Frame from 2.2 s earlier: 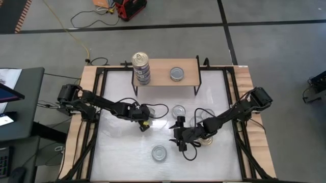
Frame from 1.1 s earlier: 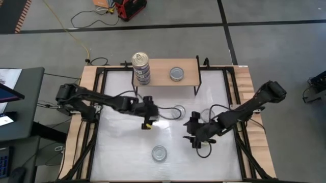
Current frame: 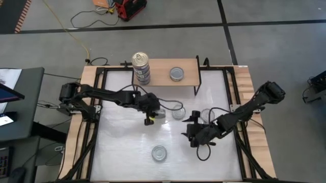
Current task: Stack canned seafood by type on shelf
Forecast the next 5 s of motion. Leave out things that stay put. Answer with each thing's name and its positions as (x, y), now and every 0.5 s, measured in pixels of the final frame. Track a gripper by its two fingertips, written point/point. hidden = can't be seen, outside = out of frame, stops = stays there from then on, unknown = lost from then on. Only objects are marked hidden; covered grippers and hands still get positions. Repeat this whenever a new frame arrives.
silver can: (158, 113) (168, 108) (172, 105) (173, 103) (173, 100) (173, 100) (173, 100) (174, 99) (178, 89) (181, 73) (180, 70)
robot's left gripper: (158, 110)/(158, 114) (167, 101)/(167, 105) (170, 102)/(169, 105) (170, 100)/(170, 103) (171, 96)/(171, 100) (171, 95)/(171, 99) (170, 96)/(171, 100) (168, 86)/(169, 96) (165, 99)/(165, 110) (169, 127)/(167, 136) (174, 137)/(171, 145)
robot's right gripper: (182, 133)/(182, 122) (183, 123)/(184, 116) (181, 112)/(182, 107) (185, 110)/(190, 98) (182, 105)/(184, 96) (178, 103)/(180, 94) (175, 99)/(175, 95) (174, 101)/(175, 96) (180, 86)/(181, 83) (182, 72)/(184, 72) (180, 69)/(182, 69)

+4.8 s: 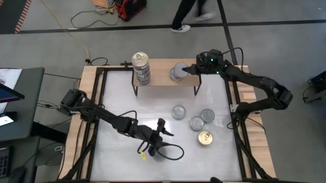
robot's left gripper: (173, 136)/(170, 144) (172, 133)/(170, 140) (166, 129)/(165, 137) (165, 128)/(163, 137) (165, 129)/(163, 137) (164, 128)/(162, 136) (160, 110)/(161, 119) (163, 114)/(163, 122) (157, 116)/(159, 123) (158, 114)/(159, 121) (162, 108)/(163, 115)
robot's right gripper: (182, 69)/(184, 69) (177, 71)/(179, 71) (178, 68)/(181, 68) (178, 67)/(181, 67) (180, 65)/(183, 65) (182, 63)/(185, 63) (190, 75)/(191, 69) (193, 107)/(194, 98) (183, 124)/(184, 114) (171, 129)/(169, 119) (173, 127)/(172, 118)

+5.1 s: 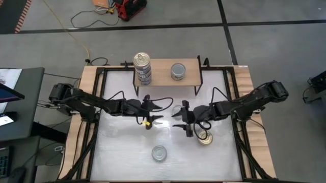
silver can: (178, 112) (178, 112) (178, 112) (178, 112) (174, 117) (171, 122) (169, 125) (170, 125) (170, 124) stops
robot's left gripper: (162, 111)/(163, 118) (157, 123)/(158, 130) (157, 133)/(158, 139) (154, 125)/(156, 132) (153, 126)/(156, 132) (156, 116)/(160, 122) (163, 115)/(167, 120) (163, 116)/(167, 120) (164, 115)/(166, 118) (164, 117)/(166, 119) (160, 119)/(162, 122)
robot's right gripper: (173, 127)/(172, 117) (178, 140)/(176, 131) (178, 130)/(179, 121) (179, 118)/(182, 111) (171, 133)/(172, 125) (175, 125)/(176, 117) (181, 126)/(182, 118) (179, 129)/(180, 121) stops

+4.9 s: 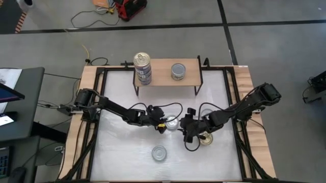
silver can: (172, 123) (171, 123) (170, 123) (170, 114) (172, 112) (172, 115) (172, 121) (172, 126) (172, 131) stops
robot's left gripper: (161, 119)/(162, 121) (158, 120)/(160, 122) (157, 120)/(159, 123) (153, 122)/(155, 125) (156, 116)/(158, 119) (155, 116)/(157, 119) (155, 116)/(157, 119) (156, 117)/(157, 121) (152, 113)/(154, 117) (157, 122)/(158, 126) (161, 121)/(161, 126)
robot's right gripper: (178, 130)/(179, 121) (178, 130)/(179, 122) (178, 130)/(178, 121) (177, 127)/(177, 119) (177, 119)/(178, 111) (173, 119)/(174, 111) (175, 135)/(174, 127) (177, 128)/(178, 121) (177, 126)/(178, 124) (177, 124)/(177, 124) (178, 123)/(178, 122)

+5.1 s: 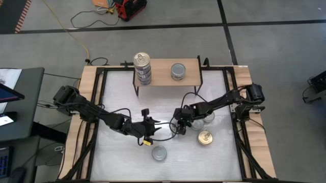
silver can: (174, 130) (175, 131) (175, 130) (175, 130) hidden hidden hidden hidden hidden hidden (166, 115)
robot's left gripper: (161, 123)/(161, 127) (161, 123)/(162, 128) (160, 121)/(160, 126) (153, 127)/(152, 132) (145, 126)/(144, 131) (143, 131)/(142, 135) (143, 131)/(142, 135) (142, 131)/(140, 135) (141, 130)/(139, 135) (139, 133)/(137, 138) (135, 141)/(131, 145)
robot's right gripper: (178, 122)/(178, 122) (180, 116)/(180, 115) (181, 132)/(181, 122) (171, 126)/(177, 118) (167, 131)/(176, 124) (170, 131)/(180, 127) (170, 131)/(181, 127) (171, 130)/(179, 127) (172, 132)/(177, 129) (169, 126)/(171, 122) (166, 116)/(167, 111)

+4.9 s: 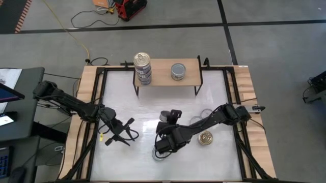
silver can: (167, 117) (165, 108) (171, 103) (176, 85) (181, 71) hidden (178, 63) (178, 69) stops
robot's left gripper: (134, 142)/(130, 146) (141, 129)/(139, 134) (143, 124)/(142, 128) (145, 117)/(144, 122) (145, 114)/(144, 119) stops
robot's right gripper: (166, 118)/(168, 114) (164, 109)/(164, 106) (170, 104)/(171, 101) (180, 85)/(180, 81) (179, 70)/(178, 66) (171, 59)/(170, 54) (174, 49)/(174, 44) (177, 70)/(176, 66) (181, 68)/(181, 63) (179, 72)/(179, 66) (178, 75)/(179, 68)

